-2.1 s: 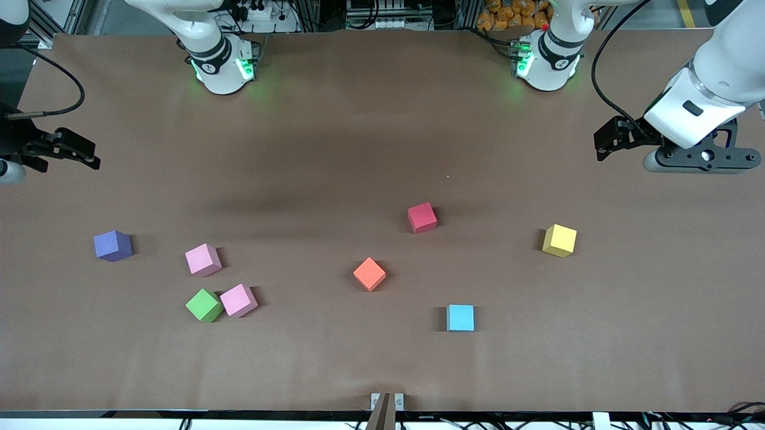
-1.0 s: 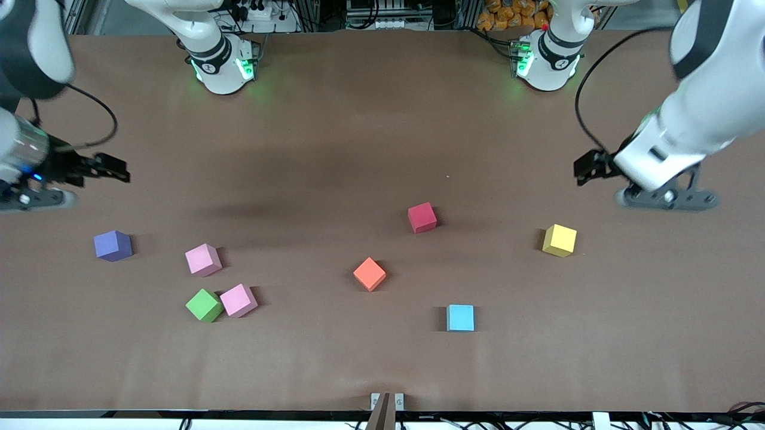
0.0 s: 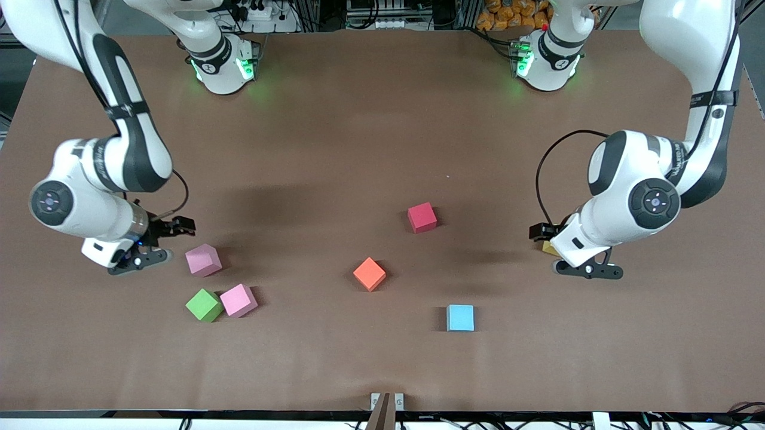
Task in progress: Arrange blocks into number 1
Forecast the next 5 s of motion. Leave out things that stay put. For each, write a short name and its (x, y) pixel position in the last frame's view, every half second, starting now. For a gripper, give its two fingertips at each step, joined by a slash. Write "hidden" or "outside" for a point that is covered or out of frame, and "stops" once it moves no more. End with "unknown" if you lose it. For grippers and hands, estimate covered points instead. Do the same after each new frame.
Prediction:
pink block: (203, 259) (204, 260) (204, 260) (213, 255) (259, 231) (327, 195) (367, 159) (381, 145) (385, 140) (387, 135) (386, 133)
yellow block: (559, 240) (559, 240) (559, 240) (559, 240) (559, 240) (559, 240) (559, 240) (559, 240) (558, 241) (541, 237) hidden
robot's left gripper: (536, 239)/(574, 243) (531, 248)/(568, 251) (528, 250)/(564, 255) (531, 249)/(566, 255) (537, 246)/(572, 253) (540, 243)/(574, 251) (544, 240)/(577, 249) (543, 236)/(574, 244) (548, 238)/(568, 243) (536, 239)/(556, 244) (496, 218)/(516, 222)
robot's right gripper: (157, 242)/(191, 232) (175, 256)/(206, 247) (182, 264)/(212, 255) (197, 264)/(216, 258) (248, 228)/(269, 226) (323, 186)/(343, 186) (359, 154)/(378, 156) (370, 144)/(388, 147) (381, 136)/(399, 138) (379, 132)/(396, 134) (379, 130)/(396, 131)

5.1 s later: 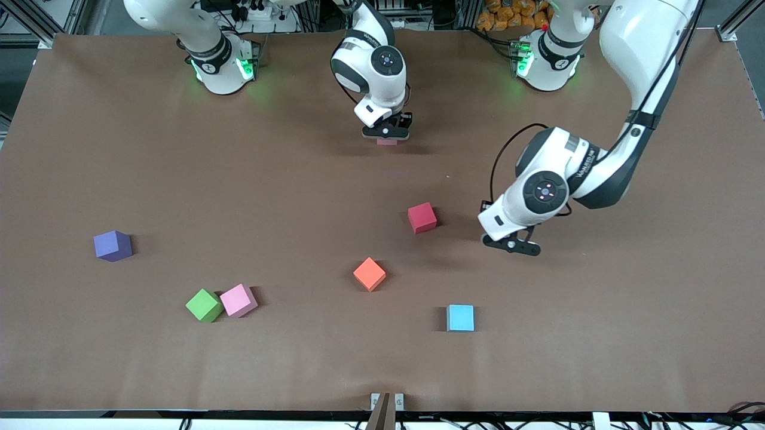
yellow block: hidden hidden hidden (446, 188) (419, 173) (398, 165) (391, 161) (388, 157) stops
robot's left gripper: (492, 216)/(512, 220) (475, 204)/(495, 207) (460, 196)/(480, 198) (438, 183)/(458, 184) (410, 168)/(429, 168) (385, 158)/(403, 158) (382, 157)/(399, 157) (377, 153)/(394, 152) (376, 150)/(393, 150) (369, 151)/(398, 150) (388, 179)/(420, 175)
robot's right gripper: (379, 130)/(395, 131) (376, 136)/(404, 138) (363, 154)/(395, 161) (306, 200)/(340, 211) (242, 236)/(278, 242) (205, 254)/(242, 250) (210, 282)/(246, 269) (214, 300)/(249, 285) (213, 315)/(245, 296) (218, 318)/(249, 299) (220, 318)/(251, 299)

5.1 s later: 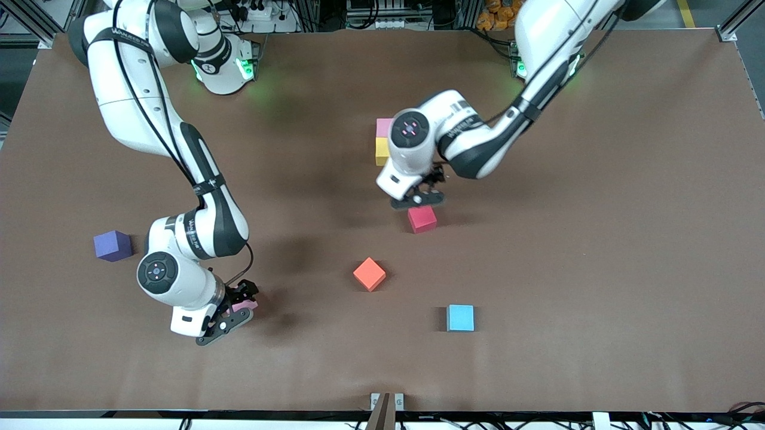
pink block: (239, 300) (239, 300) (243, 298) (261, 284) (291, 258) (322, 233) (352, 211) hidden hidden hidden hidden
robot's left gripper: (396, 187)/(428, 183) (412, 211)/(443, 204) (410, 220)/(440, 213) (408, 220)/(438, 213) (408, 222)/(438, 215) (412, 221)/(434, 216) (435, 236)/(455, 231) (461, 244)/(483, 239) (462, 239)/(484, 235) (466, 233)/(488, 228) (466, 233)/(487, 227)
robot's right gripper: (221, 318)/(251, 299) (223, 316)/(253, 298) (225, 311)/(248, 297) (254, 295)/(275, 285) (278, 268)/(300, 263) (312, 232)/(334, 230) (342, 211)/(362, 212) (365, 192)/(384, 195) (370, 181)/(389, 184) (373, 178)/(392, 180) (374, 175)/(393, 176)

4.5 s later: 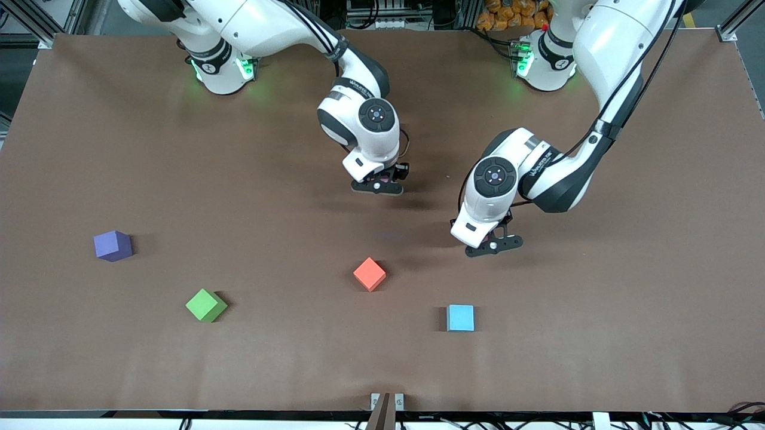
crimson red block: hidden hidden hidden hidden hidden (422, 167) (402, 138) hidden hidden hidden hidden
robot's left gripper: (466, 233)/(488, 228) (466, 233)/(487, 227) (466, 232)/(488, 226) (466, 230)/(487, 225) (465, 229)/(486, 224) (433, 203)/(454, 197) (385, 136)/(405, 131) (374, 98)/(393, 95) (376, 92)/(395, 89) (379, 103)/(397, 102) (377, 108)/(395, 107)
robot's right gripper: (373, 179)/(392, 180) (374, 175)/(393, 176) (376, 174)/(394, 175) (374, 173)/(395, 174) (366, 180)/(397, 183) (324, 205)/(359, 208) (223, 247)/(261, 245) (185, 270)/(219, 275) (175, 279)/(206, 289) (178, 287)/(204, 301) (190, 292)/(212, 310)

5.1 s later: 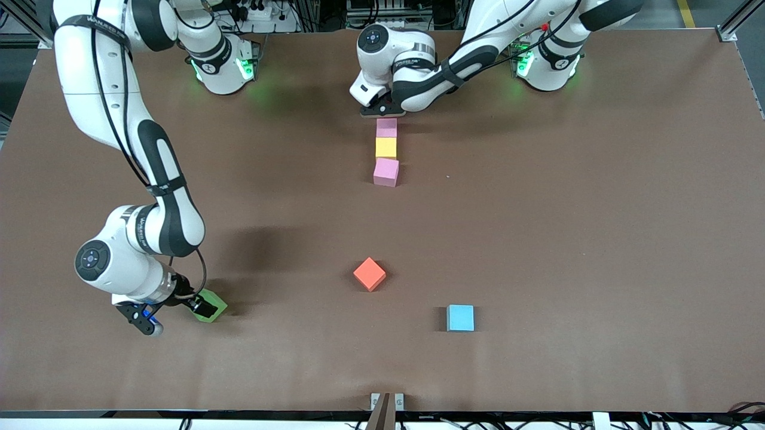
green block: (208, 306) (208, 306) (211, 308) (222, 299) (234, 290) (247, 277) (285, 252) (344, 220) (374, 204) (383, 198) (384, 195)
robot's left gripper: (377, 109)/(395, 108) (376, 112)/(394, 111) (375, 117)/(394, 116) (370, 119)/(396, 118) (367, 125)/(397, 121) (392, 195)/(423, 183) (441, 262)/(467, 241) (462, 288)/(485, 265) (521, 310)/(549, 289) (555, 279)/(591, 266) (593, 226)/(636, 222)
robot's right gripper: (191, 292)/(213, 310) (198, 296)/(218, 312) (203, 300)/(217, 309) (220, 294)/(237, 301) (230, 284)/(248, 290) (231, 271)/(250, 276) (282, 243)/(303, 243) (336, 212)/(356, 209) (367, 203)/(386, 198) (373, 197)/(392, 193) (377, 191)/(395, 189)

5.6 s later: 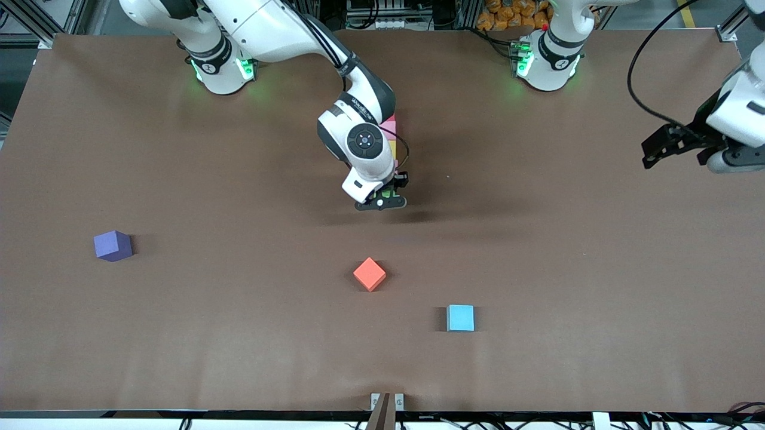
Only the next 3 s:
robot's left gripper: (645, 167)/(695, 163) (639, 154)/(690, 156) (641, 149)/(692, 151) (631, 149)/(682, 152) stops
robot's right gripper: (375, 190)/(394, 188) (370, 191)/(401, 188) (333, 189)/(370, 188) (220, 190)/(260, 195) (112, 181)/(158, 183) (52, 164)/(99, 170) (28, 166)/(78, 168)

